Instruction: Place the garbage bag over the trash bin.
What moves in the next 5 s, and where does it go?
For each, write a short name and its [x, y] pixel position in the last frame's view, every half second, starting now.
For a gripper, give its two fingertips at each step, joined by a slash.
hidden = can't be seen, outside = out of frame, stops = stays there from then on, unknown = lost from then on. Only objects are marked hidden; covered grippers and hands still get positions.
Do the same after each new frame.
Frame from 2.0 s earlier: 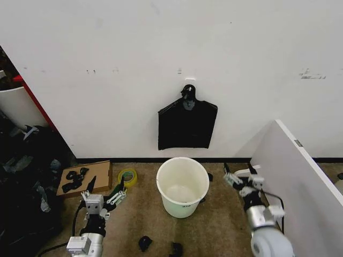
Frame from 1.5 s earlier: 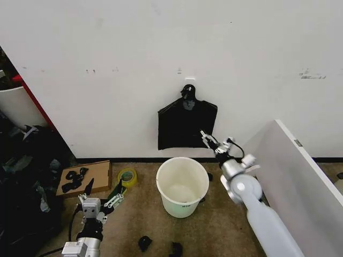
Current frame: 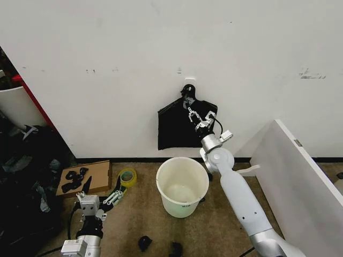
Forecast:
black garbage bag: [186, 123] [186, 129] [186, 134] [185, 138] [183, 139] [184, 139] [186, 138] [188, 137] stops
robot's left gripper: [92, 177]/[118, 176] [93, 177]/[120, 176] [94, 178]/[120, 176] [96, 175]/[122, 175] [100, 173]/[125, 174] [103, 171]/[127, 171] [125, 144]/[147, 152] [162, 135]/[180, 148] [170, 135]/[186, 147] [175, 139]/[184, 145] [174, 140]/[175, 140]
robot's right gripper: [188, 104]/[187, 103] [187, 122]/[187, 122] [182, 173]/[182, 173] [179, 189]/[179, 189] [182, 190]/[182, 190] [180, 202]/[180, 202] [184, 174]/[183, 174] [185, 173]/[185, 173] [185, 172]/[185, 172] [186, 170]/[186, 170] [187, 168]/[186, 168]

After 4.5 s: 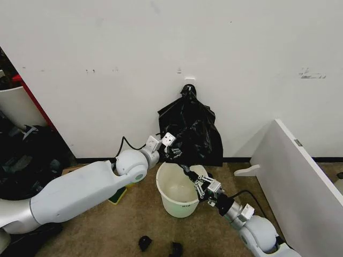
black garbage bag: [192, 137] [191, 137] [177, 133] [171, 131] [171, 131] [166, 132] [171, 132] [173, 138] [172, 144] stops
robot's left gripper: [175, 139]/[184, 145] [174, 140]/[175, 140] [162, 125]/[162, 125] [161, 129]/[161, 129] [159, 131]/[159, 131] [157, 132]/[157, 132] [154, 132]/[154, 132] [155, 142]/[155, 142] [154, 155]/[154, 155] stops
robot's right gripper: [186, 170]/[186, 170] [187, 168]/[186, 168] [198, 163]/[190, 166] [199, 148]/[182, 156] [189, 145]/[177, 149] [185, 149]/[183, 150] [189, 141]/[189, 141] [196, 154]/[196, 154] [198, 161]/[198, 161] [199, 157]/[195, 158] [201, 144]/[188, 144]

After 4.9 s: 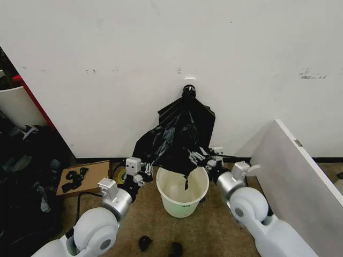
black garbage bag: [170, 143] [170, 143] [172, 148] [174, 153] [177, 153] [180, 153] [187, 169] [185, 171] [186, 183] [184, 189] [183, 191]
robot's left gripper: [154, 154]/[155, 154] [154, 154]/[155, 154] [155, 156]/[155, 156] [157, 165]/[157, 165] [161, 157]/[161, 157] [162, 133]/[162, 133] [169, 154]/[169, 154] [152, 174]/[152, 174] [155, 186]/[155, 186] [150, 195]/[150, 195] [148, 197]/[148, 197]
robot's right gripper: [200, 145]/[188, 146] [197, 144]/[191, 144] [196, 148]/[195, 148] [198, 161]/[198, 161] [206, 149]/[206, 149] [209, 141]/[209, 141] [217, 161]/[217, 161] [216, 184]/[216, 184] [216, 195]/[216, 195] [213, 199]/[213, 199] [212, 200]/[212, 200]

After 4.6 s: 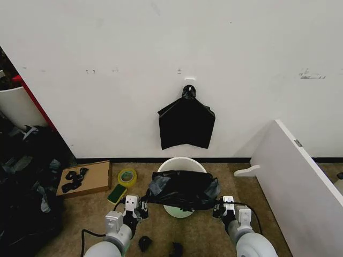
white trash bin: [182, 187] [182, 187] [182, 187] [182, 187] [182, 187] [182, 187] [182, 187] [183, 186] [187, 184] [192, 182] [194, 181]
robot's left gripper: [149, 194]/[149, 194] [150, 197]/[150, 197] [146, 190]/[146, 190] [135, 194]/[145, 194] [127, 201]/[148, 202] [126, 189]/[148, 192] [122, 192]/[145, 194] [114, 199]/[138, 198] [116, 201]/[140, 200] [117, 199]/[141, 198] [121, 195]/[144, 194]
robot's right gripper: [214, 199]/[214, 199] [212, 201]/[212, 201] [213, 199]/[213, 199] [217, 203]/[210, 203] [241, 211]/[221, 212] [245, 171]/[225, 175] [212, 161]/[198, 167] [197, 162]/[187, 168] [192, 165]/[191, 166] [198, 163]/[198, 163] [213, 167]/[213, 167]

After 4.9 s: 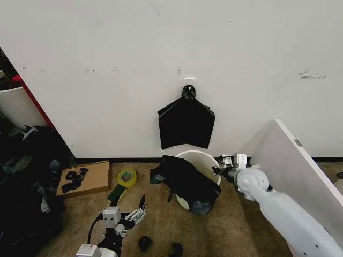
black garbage bag: [186, 184] [182, 186] [178, 187] [176, 187] stops
white trash bin: [195, 180] [192, 184] [189, 187] stops
robot's left gripper: [120, 196]/[143, 195] [122, 194]/[145, 194] [121, 194]/[143, 194] [121, 193]/[144, 193] [122, 196]/[145, 196] [125, 200]/[148, 200] [132, 188]/[152, 188] [152, 190]/[171, 190] [160, 185]/[177, 184] [160, 186]/[176, 183] [161, 185]/[175, 182]
robot's right gripper: [212, 165]/[212, 165] [215, 175]/[215, 175] [211, 183]/[210, 183] [210, 186]/[206, 184] [226, 173]/[209, 170] [184, 175]/[165, 190] [178, 170]/[163, 184] [188, 168]/[171, 182] [191, 170]/[174, 184] stops

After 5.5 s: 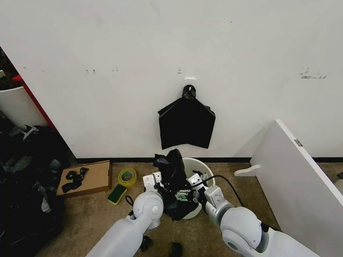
black garbage bag: [174, 185] [173, 184] [171, 181] [168, 187] [166, 189] [165, 190] [165, 188] [167, 188] [166, 185] [162, 180] [167, 180]
white trash bin: [189, 188] [184, 186] [183, 182] [182, 190] [180, 194] [178, 196] [175, 198] [173, 199] [170, 192] [167, 185] [169, 186]
robot's left gripper: [165, 182]/[169, 181] [165, 182]/[166, 182] [161, 173]/[162, 173] [158, 177]/[159, 177] [156, 179]/[156, 179] [153, 181]/[154, 181] [149, 178]/[150, 178] [148, 177]/[149, 177] [146, 173]/[146, 173] [144, 169]/[145, 169] [152, 168]/[153, 168]
robot's right gripper: [192, 171]/[174, 184] [193, 168]/[175, 180] [193, 150]/[174, 165] [180, 151]/[166, 164] [175, 161]/[171, 164] [173, 163]/[173, 163] [190, 156]/[189, 156] [201, 162]/[201, 162] [206, 163]/[204, 164] [196, 163]/[181, 167] [194, 167]/[176, 171]

